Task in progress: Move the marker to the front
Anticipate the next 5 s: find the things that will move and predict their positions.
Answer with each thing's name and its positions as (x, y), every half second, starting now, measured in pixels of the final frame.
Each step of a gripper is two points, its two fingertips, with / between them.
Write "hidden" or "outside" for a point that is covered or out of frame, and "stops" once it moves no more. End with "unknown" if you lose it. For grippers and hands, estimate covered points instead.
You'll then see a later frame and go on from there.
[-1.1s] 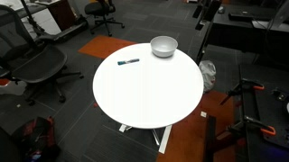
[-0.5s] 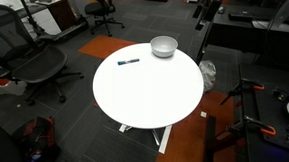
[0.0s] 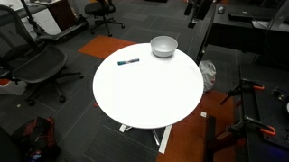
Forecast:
gripper: (186, 15)/(190, 27) (158, 18)/(163, 30) (142, 33)/(146, 44) (131, 39)/(135, 50) (126, 43)/(129, 53) (126, 46)/(129, 56) (128, 49)/(131, 59) (131, 53)/(134, 62) (132, 56)/(134, 64) (132, 59)/(133, 62) (131, 58)/(132, 60)

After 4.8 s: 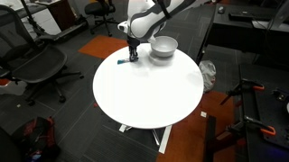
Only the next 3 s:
marker with teal cap: (128, 60) (130, 58) (144, 63) (161, 67) (173, 68) (173, 71) (173, 71)
gripper: (131, 59)/(132, 61) (134, 56)/(135, 58) (147, 62)/(148, 64) (166, 66)/(166, 68) (177, 66)/(178, 68) (176, 61)/(178, 68) (174, 57)/(178, 66)

